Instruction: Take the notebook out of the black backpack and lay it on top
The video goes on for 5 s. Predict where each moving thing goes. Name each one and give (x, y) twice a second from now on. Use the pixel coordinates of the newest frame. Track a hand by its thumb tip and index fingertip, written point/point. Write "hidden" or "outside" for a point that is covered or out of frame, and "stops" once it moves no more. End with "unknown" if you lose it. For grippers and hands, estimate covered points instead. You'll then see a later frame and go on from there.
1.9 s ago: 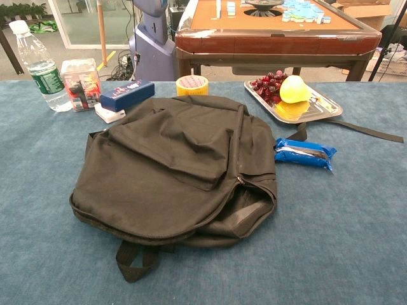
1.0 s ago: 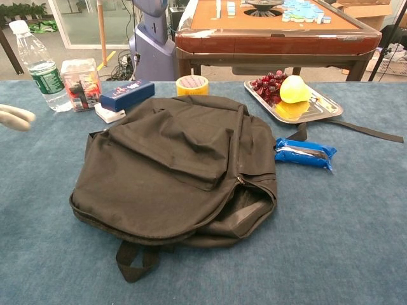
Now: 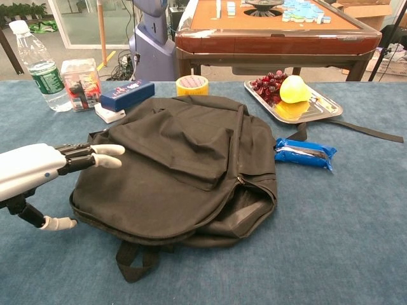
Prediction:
black backpack: (178, 172) (179, 171) (180, 171) (180, 170) (176, 156) (177, 154) (177, 151) (177, 146) (177, 144) stops
left hand: (76, 222)/(121, 164) (103, 203)/(135, 161) (122, 177)/(139, 166) (123, 139)/(135, 132) (148, 83)/(156, 76) (165, 57)/(176, 51) (170, 43)/(182, 39) (169, 30)/(179, 27) (166, 27)/(176, 23) (163, 24)/(173, 20) (162, 22)/(172, 18)
right hand: outside outside outside outside (406, 152)/(399, 97) (357, 225)/(293, 172) (290, 229)/(233, 181) (238, 222)/(195, 183) (230, 219)/(191, 175) (219, 230)/(177, 182) (205, 224)/(165, 177)

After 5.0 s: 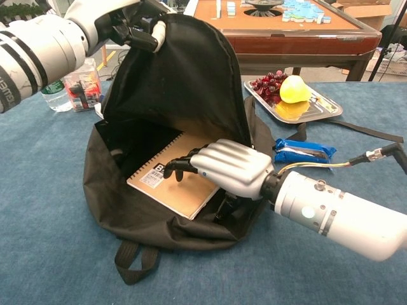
black backpack: (176, 142) (176, 142) (175, 142) (175, 142) (174, 141) (174, 139) (174, 139) (174, 140) (174, 142) (174, 145) (175, 152)
brown spiral notebook: (184, 174) (184, 174) (180, 170) (178, 162) (180, 158) (183, 154) (181, 141) (177, 106) (179, 69) (230, 30) (333, 17)
left hand: (162, 22)/(172, 18) (159, 25)/(169, 21) (156, 26)/(165, 22) (155, 26)/(164, 22) (153, 23)/(163, 19) (151, 20)/(160, 16) (147, 23)/(155, 18) (145, 27)/(153, 22) (142, 31)/(151, 26) (139, 37)/(148, 31) (135, 55)/(141, 42)
right hand: (205, 224)/(165, 177) (199, 220)/(163, 177) (187, 209)/(157, 175) (180, 190)/(158, 169) (182, 179)/(172, 171) (181, 163)/(176, 156) (189, 137)/(183, 122) (202, 81)/(199, 58) (224, 22)/(224, 1) (261, 0)/(261, 0) outside

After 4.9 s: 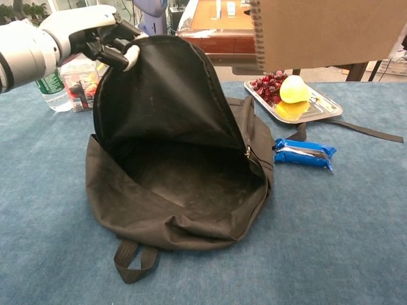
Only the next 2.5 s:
black backpack: (174, 149) (176, 162) (177, 166) (178, 168) (177, 172) (176, 173)
brown spiral notebook: (331, 10) (340, 44) (321, 57) (282, 78) (207, 149) (205, 154)
left hand: (136, 46)/(146, 40) (128, 89)/(122, 51) (108, 102)/(118, 48) (90, 100)/(102, 42) (71, 102)/(82, 42) (40, 73)/(41, 6)
right hand: outside (389, 0)/(387, 0) (352, 2)/(347, 0) (297, 41)/(292, 21) (305, 63)/(312, 0) (375, 46)/(391, 0)

